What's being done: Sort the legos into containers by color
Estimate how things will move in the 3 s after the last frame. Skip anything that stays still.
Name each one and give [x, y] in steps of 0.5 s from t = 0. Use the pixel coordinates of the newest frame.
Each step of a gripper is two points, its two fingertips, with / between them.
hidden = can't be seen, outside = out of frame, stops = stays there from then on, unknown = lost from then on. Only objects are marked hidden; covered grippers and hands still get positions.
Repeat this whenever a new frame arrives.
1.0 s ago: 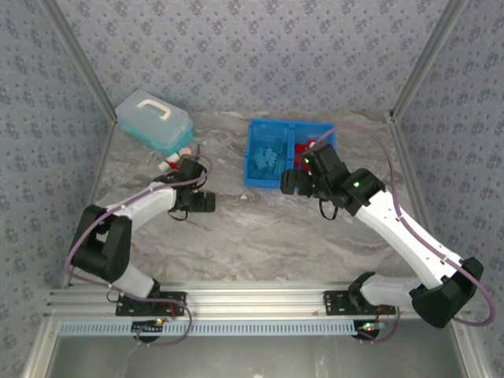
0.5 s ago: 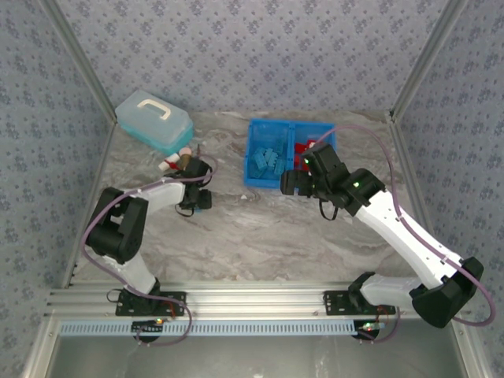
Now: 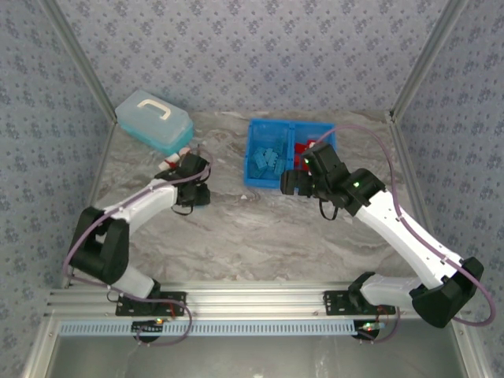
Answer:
blue lego brick: [199, 204] hidden hidden hidden [280, 148] stops
robot's left gripper: [197, 200]/[203, 199] [255, 147]/[262, 147] [268, 148]/[279, 149] [256, 146]/[271, 149] [153, 187]/[183, 183] [122, 198]/[150, 188] [140, 186]/[166, 182]
robot's right gripper: [288, 182]/[319, 184] [289, 181]/[320, 183] [296, 184]/[327, 186] [306, 184]/[338, 188] [364, 193]/[391, 210] [354, 182]/[381, 192] [340, 181]/[367, 184]

